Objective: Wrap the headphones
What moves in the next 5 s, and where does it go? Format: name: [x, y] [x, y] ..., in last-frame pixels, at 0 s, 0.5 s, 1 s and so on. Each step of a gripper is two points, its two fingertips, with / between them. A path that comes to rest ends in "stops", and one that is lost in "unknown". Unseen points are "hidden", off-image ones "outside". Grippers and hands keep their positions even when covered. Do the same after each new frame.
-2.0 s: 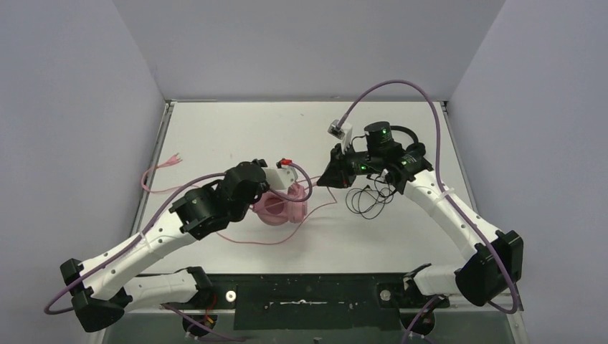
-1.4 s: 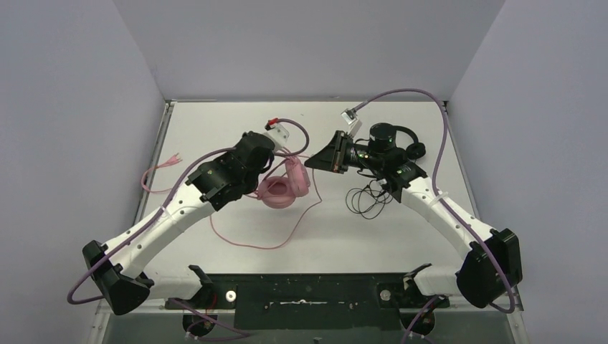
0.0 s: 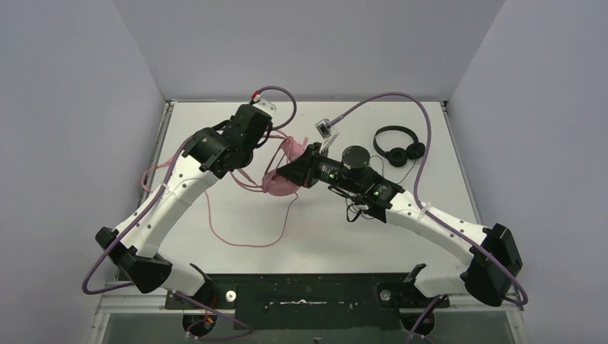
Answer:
pink headphones with cable: [274, 165] [276, 151] [276, 132] [272, 116] [263, 106] [262, 99] [257, 88] [255, 92] [254, 93] [251, 94] [248, 94]
robot's left gripper: [231, 145]/[234, 147] [231, 136]/[235, 137] [227, 126]/[231, 126] [221, 113]/[225, 114] [216, 109]/[220, 109] [226, 115]/[229, 114] [224, 100]/[227, 99] [219, 104]/[222, 103] [218, 104]/[221, 103] [215, 103]/[218, 102] [204, 102]/[208, 101]
robot's right gripper: [277, 170]/[279, 169] [270, 185]/[273, 182] [259, 202]/[263, 195] [249, 202]/[251, 199] [254, 212]/[256, 211] [276, 193]/[278, 191] [261, 182]/[268, 177] [247, 209]/[263, 185] [215, 206]/[231, 181] [205, 193]/[209, 188] [244, 213]/[245, 210]

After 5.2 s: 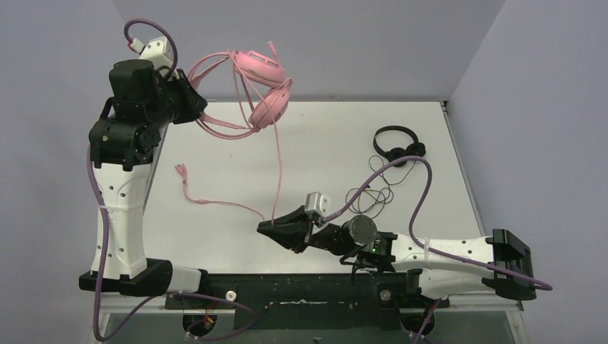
pink headphones with cable: [247, 94] [250, 102] [267, 156] [282, 202] [288, 204] [293, 199] [293, 194] [284, 182] [283, 164] [285, 145] [286, 126]
robot's left gripper: [202, 101]/[205, 101] [205, 107]/[209, 106] [235, 120]/[237, 122] [245, 171]/[247, 175] [261, 171]/[262, 175] [264, 159]/[265, 162] [258, 153]/[259, 157] [244, 148]/[246, 150] [239, 143]/[242, 145] [237, 130]/[241, 131] [239, 126]/[243, 126]
robot's right gripper: [257, 228]/[258, 224] [265, 242]/[266, 239] [300, 202]/[301, 200] [331, 184]/[332, 182] [332, 175]/[333, 174] [331, 184]/[332, 183] [317, 181]/[318, 182] [294, 170]/[295, 171] [279, 171]/[281, 171] [269, 185]/[272, 183] [273, 195]/[276, 191]

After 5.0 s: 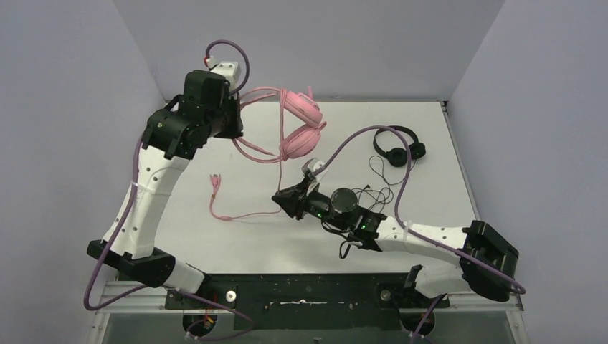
pink headphones with cable: [286, 125] [278, 120] [274, 122] [274, 123] [271, 122] [270, 123] [282, 180] [287, 216] [286, 208] [287, 202] [285, 195]
robot's left gripper: [239, 125]/[242, 125] [223, 117]/[227, 118] [222, 121]/[226, 121] [221, 120]/[225, 121] [220, 120]/[224, 121] [210, 117]/[214, 118] [248, 162]/[250, 164] [257, 187]/[258, 191] [257, 171]/[258, 175] [252, 166]/[254, 169] [250, 161]/[252, 164]
robot's right gripper: [272, 196]/[276, 192] [259, 185]/[270, 170] [253, 187]/[267, 169] [254, 206]/[270, 184] [243, 185]/[249, 180] [279, 199]/[281, 198] [311, 169]/[312, 167] [324, 185]/[326, 183] [327, 190]/[328, 188] [316, 188]/[317, 187] [304, 180]/[305, 181]

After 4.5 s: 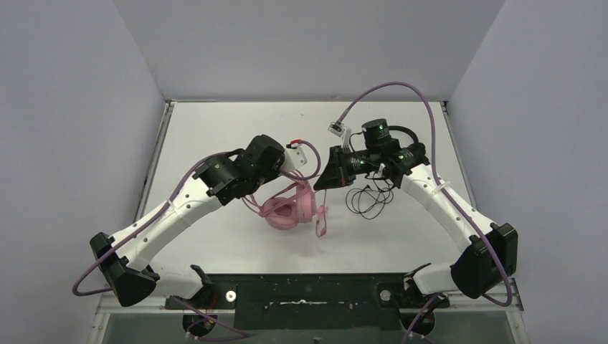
pink headphones with cable: [287, 201] [285, 195] [279, 171] [272, 146] [275, 134] [275, 131] [274, 128] [274, 125] [274, 124] [289, 144] [300, 170]
robot's left gripper: [252, 166]/[254, 169] [250, 160]/[253, 163] [245, 153]/[248, 156] [235, 144]/[239, 145] [236, 140]/[239, 140] [233, 136]/[236, 136] [233, 135]/[236, 134] [234, 133]/[238, 133] [235, 133]/[238, 133] [249, 138]/[252, 139] [274, 174]/[275, 177]
robot's right gripper: [315, 187]/[316, 187] [303, 180]/[305, 180] [285, 171]/[287, 172] [280, 176]/[285, 175] [305, 190]/[319, 176] [302, 177]/[315, 193] [281, 183]/[286, 206] [278, 181]/[280, 201] [277, 183]/[278, 198] [277, 177]/[277, 180] [290, 148]/[291, 149]

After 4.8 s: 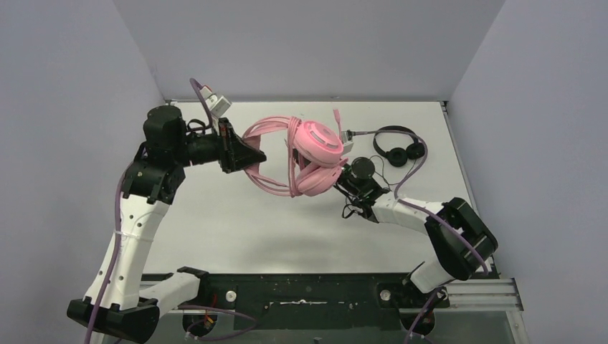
pink headphones with cable: [300, 158] [299, 192] [296, 217] [288, 205] [283, 204] [284, 208] [287, 206] [292, 204] [291, 207] [291, 201] [300, 189]
robot's left gripper: [265, 155]/[267, 156] [271, 189]/[272, 193] [264, 183]/[265, 187] [257, 157]/[259, 161] [261, 148]/[263, 151] [271, 145]/[273, 149] [275, 137]/[277, 140] [271, 138]/[274, 142] [276, 138]/[279, 142] [288, 131]/[291, 135] [296, 116]/[299, 120]
robot's right gripper: [291, 151]/[291, 152] [285, 161]/[285, 160] [287, 182]/[286, 181] [275, 180]/[275, 180] [280, 197]/[281, 196] [285, 206]/[286, 204] [287, 203]/[289, 199] [292, 194]/[292, 189] [300, 203]/[298, 196] [301, 203]/[299, 196] [304, 190]/[304, 176]

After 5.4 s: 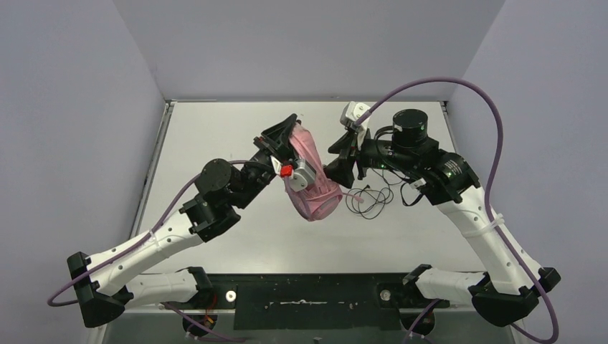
pink headphones with cable: [313, 179] [309, 179] [300, 200] [287, 195] [275, 170] [264, 157] [255, 155] [258, 150] [260, 148] [263, 148] [265, 143]
robot's left gripper: [295, 114]/[298, 118] [281, 124]/[284, 127] [267, 155]/[270, 158] [243, 177]/[246, 179] [229, 173]/[233, 172] [236, 179]/[239, 177] [232, 175]/[234, 173] [239, 168]/[240, 165] [243, 162]/[245, 159] [245, 162]/[246, 159] [246, 157]/[247, 155]
robot's right gripper: [319, 172]/[327, 151] [318, 159]/[336, 141] [332, 146]/[357, 133] [346, 151]/[372, 142] [322, 192]/[337, 181] [301, 179]/[316, 173] [275, 181]/[289, 188] [269, 176]/[281, 186] [265, 174]/[278, 183] [272, 172]/[287, 181] [278, 170]/[291, 179]

